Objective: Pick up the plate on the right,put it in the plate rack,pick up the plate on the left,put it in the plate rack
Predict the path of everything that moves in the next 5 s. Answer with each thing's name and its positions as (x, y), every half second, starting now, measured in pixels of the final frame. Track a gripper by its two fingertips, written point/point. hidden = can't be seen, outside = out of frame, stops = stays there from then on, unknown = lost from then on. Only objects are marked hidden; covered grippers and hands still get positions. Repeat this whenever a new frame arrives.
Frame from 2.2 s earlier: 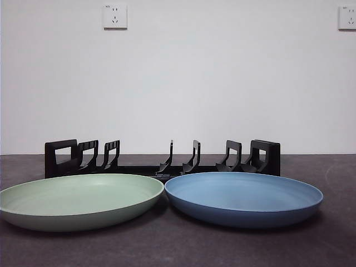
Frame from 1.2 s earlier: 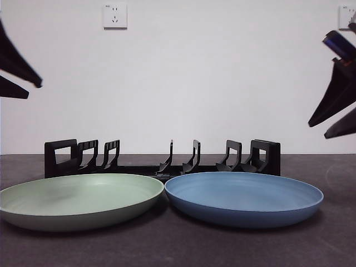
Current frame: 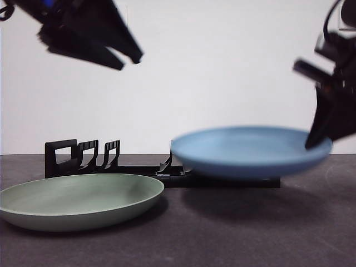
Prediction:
blue plate: (251, 152) (237, 130) (232, 126) (219, 109) (148, 64) (113, 68) (100, 97) (98, 119) (100, 124) (104, 126) (104, 126)
left gripper: (139, 60)/(122, 67) (184, 99)/(174, 100) (196, 150)/(190, 154) (233, 113)/(226, 118) (166, 37)/(164, 41) (121, 37)/(119, 40) (107, 66)/(106, 69) (107, 91)/(105, 94) outside outside outside
right gripper: (307, 147)/(315, 149) (295, 119)/(303, 122) (294, 109)/(302, 112) (277, 43)/(300, 56) (294, 13)/(320, 24) (293, 13)/(319, 24) (293, 13)/(319, 24) (283, 11)/(307, 26) (234, 66)/(257, 84) (172, 143)/(196, 161) (146, 188)/(166, 200)

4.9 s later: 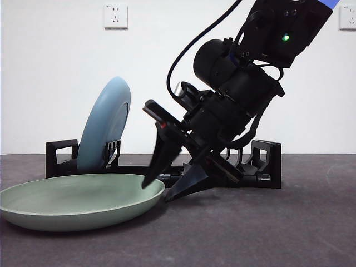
green plate: (81, 202) (85, 203) (182, 102) (212, 104) (211, 109) (217, 83) (204, 47) (191, 69) (190, 117) (191, 128) (193, 129)
left gripper: outside outside (133, 54)/(124, 57) (181, 119)/(172, 122) (202, 118)/(195, 123) (229, 72)/(222, 77) (220, 13)/(217, 15) (204, 30)/(202, 31) (205, 78)/(203, 81) (209, 82)/(199, 89) (175, 40)/(156, 45)
right gripper: (144, 186)/(166, 200) (163, 197)/(169, 198) (248, 100)/(253, 103) (273, 95)/(279, 96) (274, 81)/(282, 84) outside outside outside outside outside outside

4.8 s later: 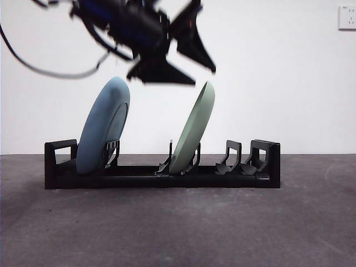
left gripper: (215, 71)/(195, 83) (128, 4)/(111, 0) outside outside outside outside outside outside outside outside outside

